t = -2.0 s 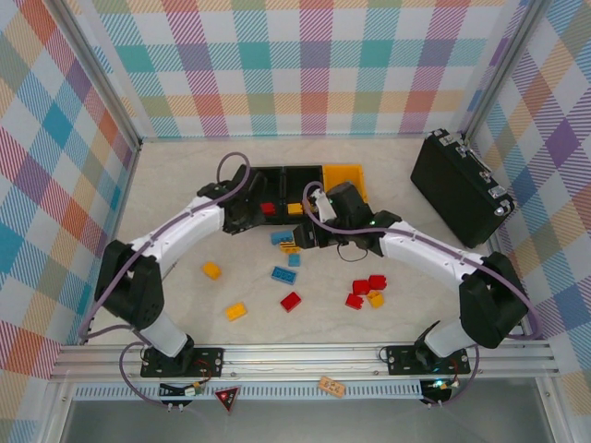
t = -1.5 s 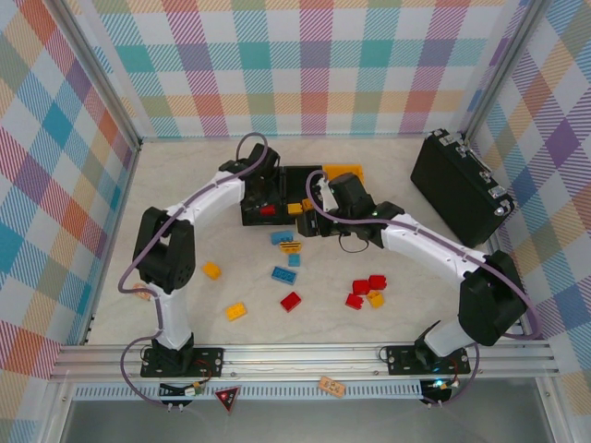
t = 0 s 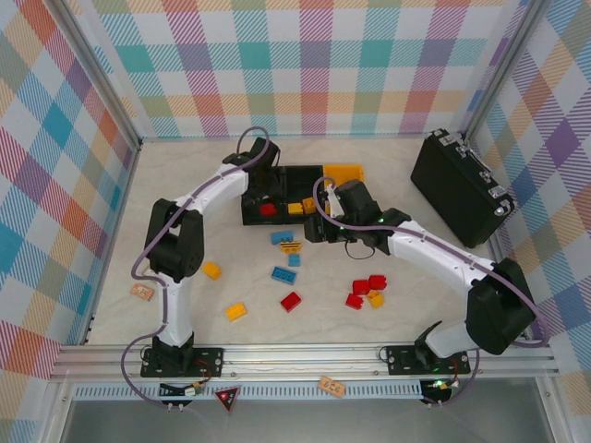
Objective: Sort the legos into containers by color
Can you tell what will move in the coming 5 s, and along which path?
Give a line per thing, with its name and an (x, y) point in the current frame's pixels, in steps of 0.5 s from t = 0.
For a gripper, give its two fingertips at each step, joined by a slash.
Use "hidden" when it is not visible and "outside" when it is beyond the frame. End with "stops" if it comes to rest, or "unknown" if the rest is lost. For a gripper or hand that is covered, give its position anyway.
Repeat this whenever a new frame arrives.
yellow lego brick: (211, 270) (211, 270) (211, 270) (213, 268) (222, 256) (262, 223) (291, 203) (298, 197) hidden hidden hidden
robot's left gripper: (253, 199)/(271, 192) (244, 205)/(263, 198) (210, 246)/(232, 235) (203, 272)/(220, 261) (212, 264)/(221, 259) (256, 216)/(266, 213) (287, 197)/(297, 195) (292, 192)/(302, 191) (290, 192)/(305, 191) (289, 194)/(306, 192) (297, 217)/(313, 216)
robot's right gripper: (307, 231)/(323, 229) (307, 235)/(322, 233) (288, 247)/(302, 243) (286, 248)/(300, 243) (287, 245)/(301, 241) (312, 230)/(327, 229) (323, 231)/(340, 232) (326, 232)/(342, 233) (327, 234)/(344, 235) (338, 239)/(358, 240) (362, 256)/(385, 261)

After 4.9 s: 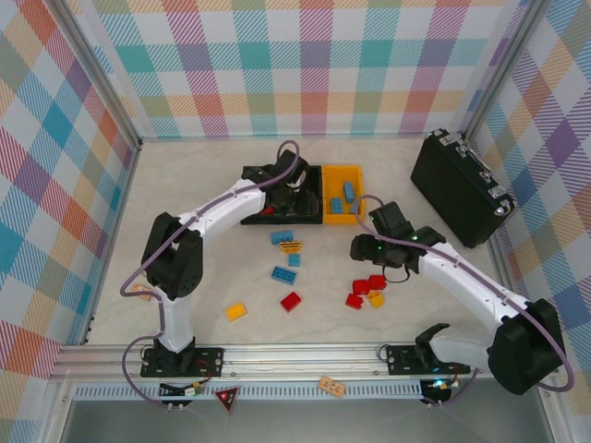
red lego brick: (378, 282) (378, 282) (379, 284) (365, 251) (319, 217) (284, 203) (262, 201) (254, 205) stops
robot's left gripper: (296, 212)/(312, 210) (298, 233)/(314, 232) (302, 241)/(318, 240) (286, 248)/(302, 245) (245, 256)/(260, 249) (229, 265)/(243, 255) (228, 265)/(242, 255) (228, 265)/(242, 255) (235, 260)/(250, 252) (259, 259)/(274, 254) (278, 271)/(294, 269)
robot's right gripper: (357, 251)/(380, 255) (367, 270)/(389, 275) (375, 278)/(387, 282) (364, 251)/(376, 254) (314, 211)/(326, 212) (269, 193)/(280, 193) (252, 196)/(263, 196) (248, 197)/(262, 197) (260, 198)/(275, 197) (292, 221)/(310, 219) (334, 258)/(356, 257)

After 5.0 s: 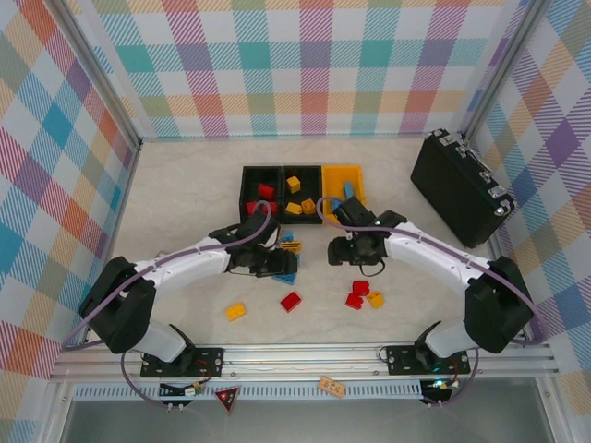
red lego brick: (361, 288) (361, 288) (358, 288) (327, 254) (295, 221) (273, 199) (265, 197) (261, 202) stops
robot's left gripper: (278, 271)/(294, 269) (283, 274)/(299, 274) (283, 274)/(299, 273) (267, 265)/(282, 262) (233, 268)/(248, 259) (232, 269)/(247, 260) (232, 269)/(246, 260) (232, 269)/(246, 260) (228, 274)/(243, 265) (245, 272)/(261, 265) (283, 272)/(299, 270)
robot's right gripper: (335, 259)/(357, 258) (351, 283)/(372, 284) (352, 284)/(365, 284) (325, 247)/(338, 247) (285, 211)/(297, 210) (260, 193)/(271, 192) (255, 193)/(266, 192) (252, 192)/(268, 191) (264, 189)/(280, 187) (300, 227)/(317, 224) (349, 272)/(370, 271)

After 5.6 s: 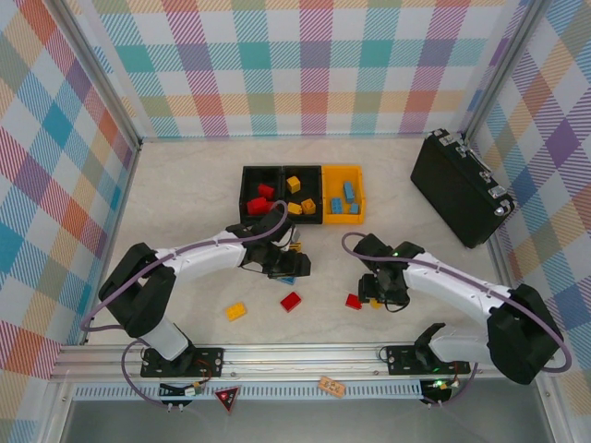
yellow square lego brick: (375, 299) (375, 299) (367, 281) (344, 249) (315, 216) (298, 196) stops
robot's left gripper: (291, 274)/(307, 274) (293, 274)/(309, 273) (294, 273)/(309, 271) (273, 256)/(289, 252) (255, 255)/(271, 248) (252, 257)/(267, 251) (249, 260)/(265, 254) (247, 263)/(263, 256) (253, 268)/(273, 263) (273, 268)/(299, 270) (272, 271)/(294, 277)
robot's right gripper: (367, 299)/(390, 300) (370, 297)/(388, 299) (368, 287)/(378, 288) (329, 237)/(339, 237) (298, 200)/(306, 200) (293, 191)/(301, 191) (291, 191)/(304, 191) (296, 193)/(312, 193) (310, 220)/(328, 220) (340, 257)/(360, 258) (351, 270)/(371, 272)

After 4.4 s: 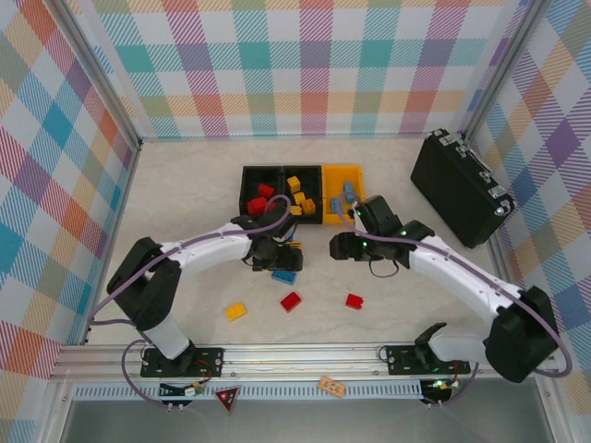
long blue lego brick: (284, 275) (284, 275) (285, 273) (307, 238) (334, 207) (339, 200) stops
robot's left gripper: (271, 267)/(295, 267) (271, 271)/(296, 277) (275, 271)/(293, 276) (301, 233)/(320, 237) (327, 201)/(346, 205) (333, 193)/(350, 197) (333, 191)/(354, 196) (333, 191)/(354, 196) (324, 194)/(346, 199) (295, 236)/(316, 238) (285, 260)/(305, 261)
robot's right gripper: (334, 250)/(353, 250) (351, 270)/(371, 273) (345, 273)/(363, 276) (361, 260)/(379, 266) (367, 249)/(384, 257) (367, 248)/(384, 257) (367, 249)/(384, 259) (367, 250)/(384, 259) (367, 256)/(384, 265) (353, 278)/(374, 286) (349, 291)/(370, 298)

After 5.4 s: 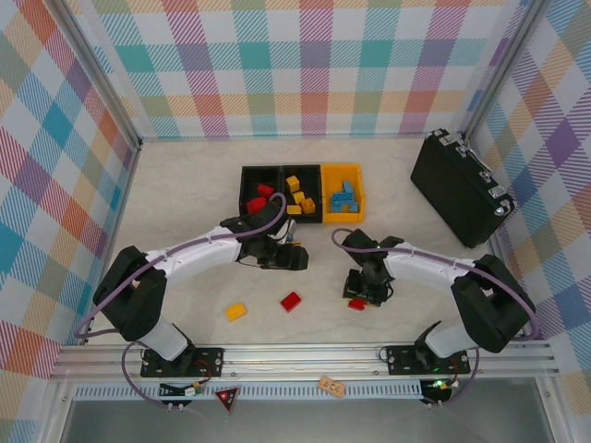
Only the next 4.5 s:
red lego brick: (357, 303) (344, 280) (308, 227) (280, 200) (267, 189) (265, 192) (260, 197) stops
robot's left gripper: (283, 264)/(303, 265) (277, 262)/(297, 261) (236, 255)/(256, 247) (224, 253)/(243, 243) (223, 253)/(242, 242) (223, 254)/(242, 244) (225, 256)/(244, 245) (240, 263)/(259, 257) (270, 274)/(289, 276) (279, 291)/(298, 300)
robot's right gripper: (350, 299)/(365, 303) (340, 275)/(352, 278) (304, 223)/(315, 225) (275, 196)/(286, 197) (263, 184)/(273, 185) (260, 183)/(275, 185) (265, 183)/(280, 184) (284, 197)/(300, 198) (326, 240)/(341, 243) (344, 269)/(360, 274)

